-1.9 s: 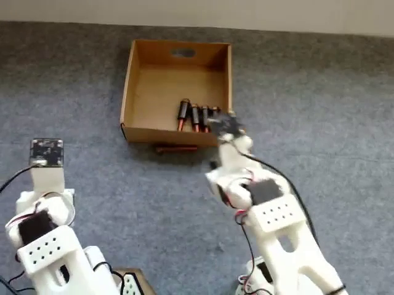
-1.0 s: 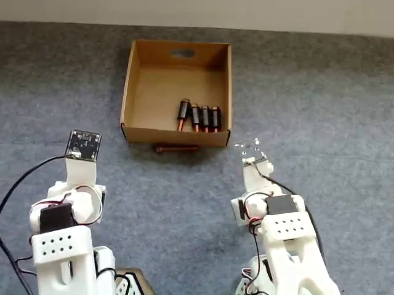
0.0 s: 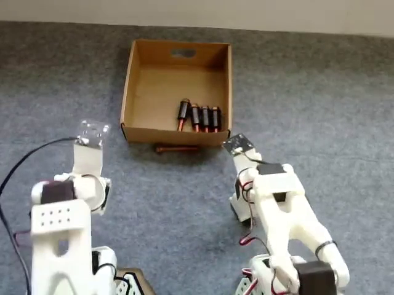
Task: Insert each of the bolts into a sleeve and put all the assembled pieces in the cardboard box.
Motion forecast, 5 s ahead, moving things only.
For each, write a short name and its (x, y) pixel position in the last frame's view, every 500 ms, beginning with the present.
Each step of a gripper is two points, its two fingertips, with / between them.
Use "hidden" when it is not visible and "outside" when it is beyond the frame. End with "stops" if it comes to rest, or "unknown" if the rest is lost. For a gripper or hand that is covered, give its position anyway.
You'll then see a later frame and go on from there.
copper bolt: (176, 149) (176, 149) (176, 149) (176, 149) (176, 149) (176, 149) (177, 157) (167, 185) (171, 189) stops
left gripper: (95, 191)/(103, 192) (117, 168)/(127, 171) (141, 156)/(154, 159) (151, 149)/(165, 152) (155, 147)/(167, 150) (160, 147)/(168, 150) (159, 149)/(167, 153) (155, 172)/(161, 178) (155, 176)/(169, 183) (152, 180)/(170, 175) (155, 181)/(171, 177)
right gripper: (243, 221)/(254, 216) (245, 190)/(258, 186) (245, 186)/(258, 184) (245, 188)/(258, 186) stops

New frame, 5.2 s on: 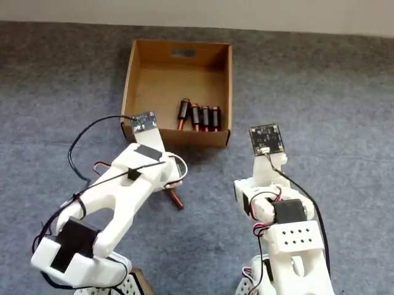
copper bolt: (169, 191) (163, 191) (161, 191) (163, 191) (166, 173) (173, 129) (198, 108) (226, 105) (240, 111) (235, 107) (236, 108)
black sleeve: hidden hidden hidden hidden (247, 166) (238, 147) (235, 135) stops
left gripper: (156, 181)/(171, 178) (157, 178)/(167, 177) (156, 177)/(166, 177) (158, 176)/(167, 176) (159, 159)/(169, 158) (160, 116)/(174, 112) (183, 94)/(198, 90) (215, 90)/(230, 89) (233, 96)/(248, 98) (227, 90)/(241, 93) (229, 90)/(244, 93)
right gripper: (244, 191)/(257, 188) (244, 191)/(257, 189) (244, 192)/(257, 189) (243, 180)/(257, 178) (239, 161)/(254, 159) (231, 141)/(246, 138) (227, 130)/(243, 126) stops

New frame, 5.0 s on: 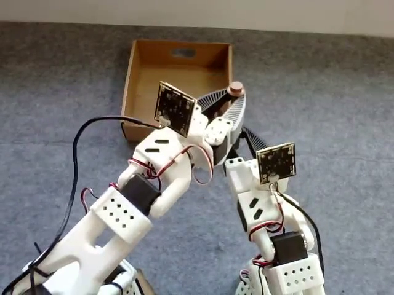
copper bolt: (236, 108) (238, 114) (238, 121) (237, 128) (238, 134) (238, 139) (235, 125) (220, 96) (176, 100) (167, 109) (168, 112)
black sleeve: (235, 136) (237, 136) (237, 136) (237, 136) (238, 135) (238, 136) (235, 122) (220, 92) (176, 96) (167, 106) (168, 109)
left gripper: (229, 90)/(244, 93) (232, 98)/(246, 101) (232, 107)/(246, 110) (230, 114)/(245, 120) (226, 120)/(243, 127) (200, 126)/(213, 131) (152, 143)/(159, 145) (124, 168)/(130, 169) (125, 172)/(130, 173) stops
right gripper: (227, 131)/(243, 128) (229, 131)/(245, 128) (229, 131)/(245, 128) (229, 130)/(245, 128) (231, 130)/(246, 127) (230, 130)/(246, 126) (227, 116)/(244, 113) (210, 87)/(228, 85) (169, 94)/(183, 91) (161, 107)/(174, 104) (162, 110)/(174, 109)

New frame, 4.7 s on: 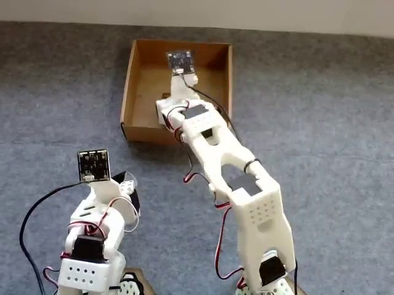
left gripper: (125, 172)/(130, 173) (125, 172)/(130, 173) (125, 172)/(130, 173) (125, 172)/(130, 173) (125, 172)/(130, 173) (125, 172)/(130, 173) (125, 172)/(130, 173) (125, 172)/(130, 173) (125, 174)/(130, 175) (124, 181)/(129, 182) (103, 207)/(110, 208)
right gripper: (161, 109)/(174, 107) (162, 111)/(175, 110) (165, 112)/(179, 112) (168, 96)/(185, 96) (178, 79)/(197, 80) (203, 67)/(223, 69) (229, 79)/(252, 82) (245, 132)/(259, 132) (247, 177)/(254, 176) (243, 183)/(249, 183) (243, 199)/(249, 199)

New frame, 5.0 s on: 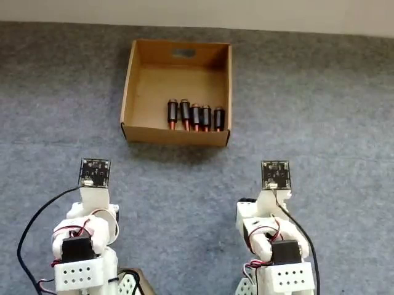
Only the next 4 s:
left gripper: (103, 207)/(110, 208) (114, 208)/(120, 210) (121, 209)/(127, 211) (112, 208)/(118, 209) stops
right gripper: (243, 199)/(249, 199) (243, 204)/(249, 204) (244, 207)/(250, 207) stops

